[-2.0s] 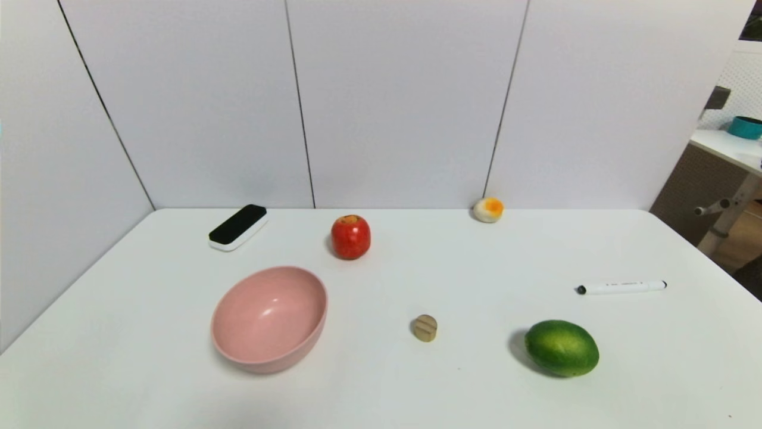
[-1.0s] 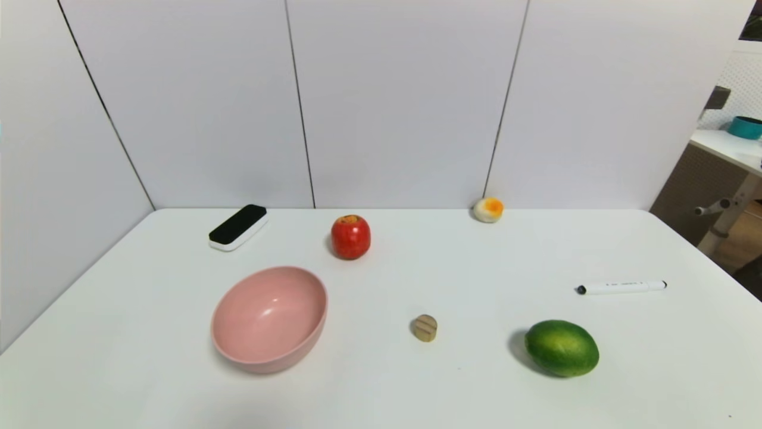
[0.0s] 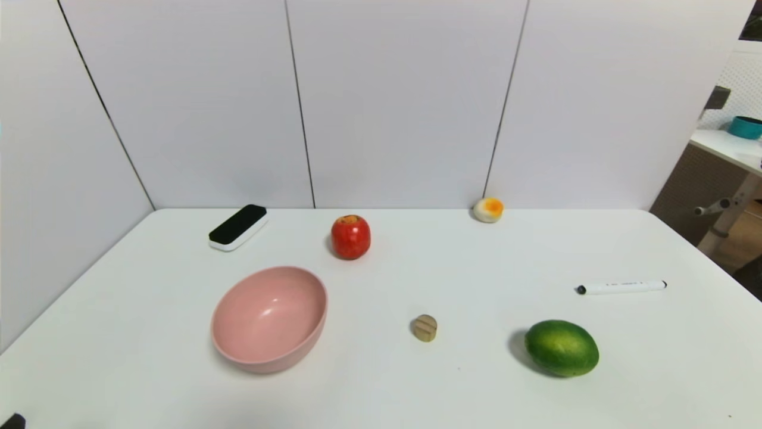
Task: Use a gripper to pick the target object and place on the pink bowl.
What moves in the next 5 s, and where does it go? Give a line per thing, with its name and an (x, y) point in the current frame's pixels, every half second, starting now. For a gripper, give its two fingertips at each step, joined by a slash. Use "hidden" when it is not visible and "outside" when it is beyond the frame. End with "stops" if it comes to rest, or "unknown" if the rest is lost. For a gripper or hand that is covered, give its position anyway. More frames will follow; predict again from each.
black robot gripper: (19, 416)/(0, 375) (132, 349)/(99, 305) (244, 281)/(198, 235) (340, 308)/(300, 253) (403, 327)/(366, 268) (437, 339)/(401, 280) (451, 347)/(417, 287) (449, 352)/(416, 293) (450, 349)/(417, 290) (451, 347)/(421, 287) (452, 349)/(426, 288)

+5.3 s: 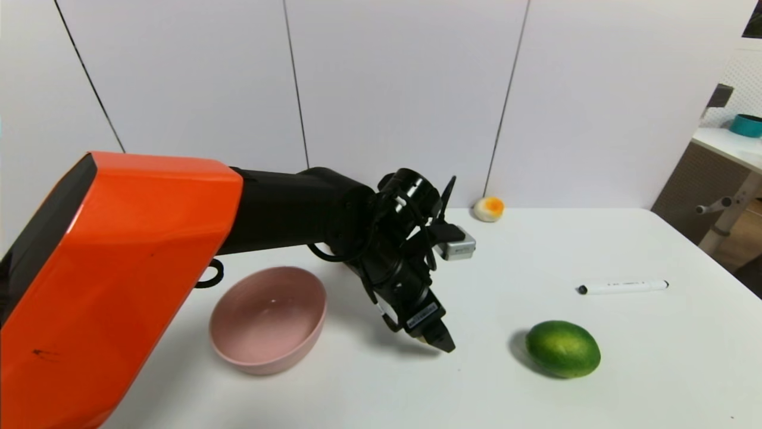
small tan striped disc: (424, 328) hidden hidden hidden hidden hidden hidden hidden (277, 261) (277, 277) (276, 296)
black robot gripper: (452, 349)/(429, 288) (451, 353)/(429, 292) (450, 356)/(429, 296) (449, 359)/(429, 298) (446, 357)/(429, 301) (439, 349)/(427, 309) (432, 342)/(424, 317) (372, 314)/(363, 291) (305, 282)/(294, 260) (286, 290)/(275, 267) (288, 304)/(275, 278)

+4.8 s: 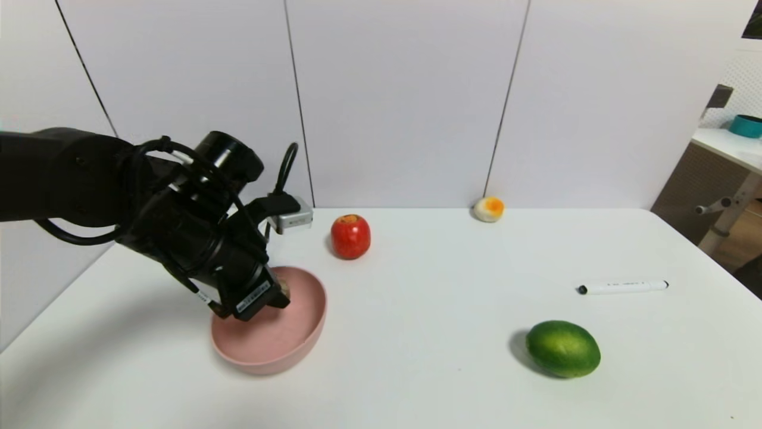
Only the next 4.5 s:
small tan striped disc: (276, 291) (276, 303) (275, 315) (275, 327) stops
black robot gripper: (286, 303)/(275, 280) (291, 307)/(274, 275) (296, 311)/(273, 269) (292, 314)/(261, 264) (155, 312)/(106, 251) (38, 341)/(0, 277) (24, 402)/(0, 354) (49, 428)/(0, 396) outside outside

